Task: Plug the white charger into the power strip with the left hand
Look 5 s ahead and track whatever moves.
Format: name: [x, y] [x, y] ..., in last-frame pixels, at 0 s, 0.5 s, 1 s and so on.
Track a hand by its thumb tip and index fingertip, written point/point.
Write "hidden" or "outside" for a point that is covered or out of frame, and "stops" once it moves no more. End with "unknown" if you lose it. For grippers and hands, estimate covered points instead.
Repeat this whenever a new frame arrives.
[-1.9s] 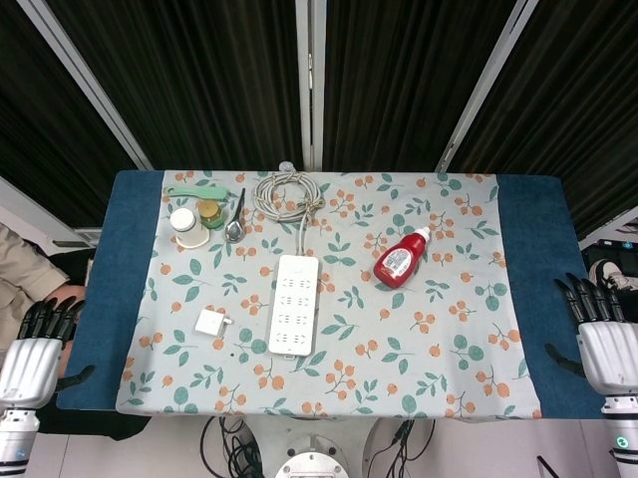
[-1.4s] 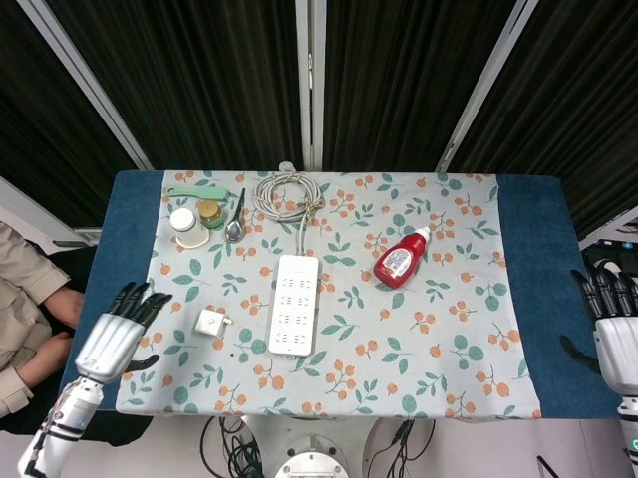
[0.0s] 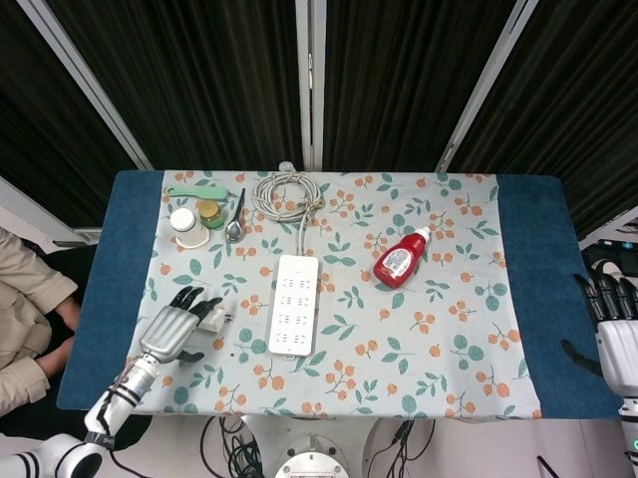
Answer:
white charger: [212, 319] [212, 315] [212, 315] [208, 311] [201, 306] hidden hidden hidden hidden [213, 301] [213, 301]
left robot hand: [203, 355]/[222, 299] [208, 343]/[222, 292] [211, 333]/[218, 294] [207, 324]/[210, 298] [198, 315]/[201, 294] [200, 309]/[208, 287] [222, 312]/[230, 292] [231, 312]/[240, 290] [224, 314]/[235, 285] [215, 314]/[224, 283] [214, 311]/[220, 287]
right robot hand: [562, 341]/[575, 274] [564, 342]/[578, 275] [564, 342]/[578, 275] [565, 342]/[579, 276] [566, 344]/[581, 277] [568, 345]/[584, 280] stops

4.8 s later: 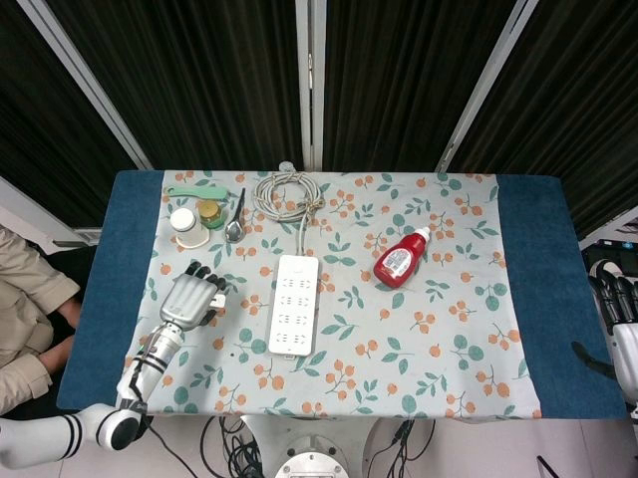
white charger: [213, 301] [213, 301] [223, 297] [270, 293] [303, 294] [297, 293] [295, 294] stops
left robot hand: [215, 312]/[222, 287] [210, 311]/[215, 289] [224, 308]/[225, 288] [271, 304]/[273, 283] [304, 305]/[307, 285] [298, 304]/[301, 284] [296, 305]/[299, 285] stops

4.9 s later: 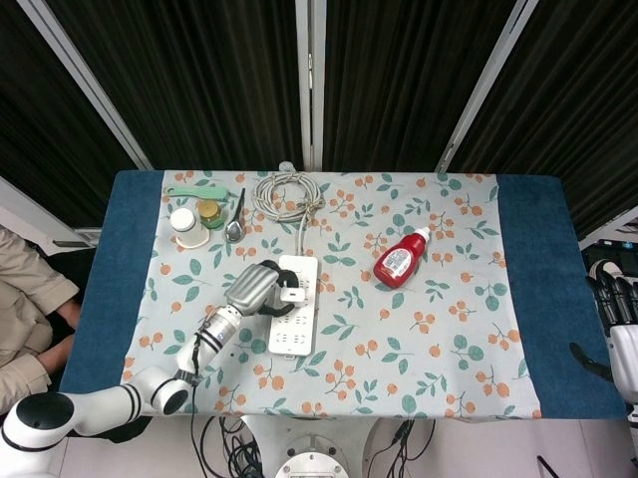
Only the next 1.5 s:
left robot hand: [293, 305]/[295, 286] [292, 306]/[294, 286] [288, 306]/[292, 281] [281, 303]/[294, 260]

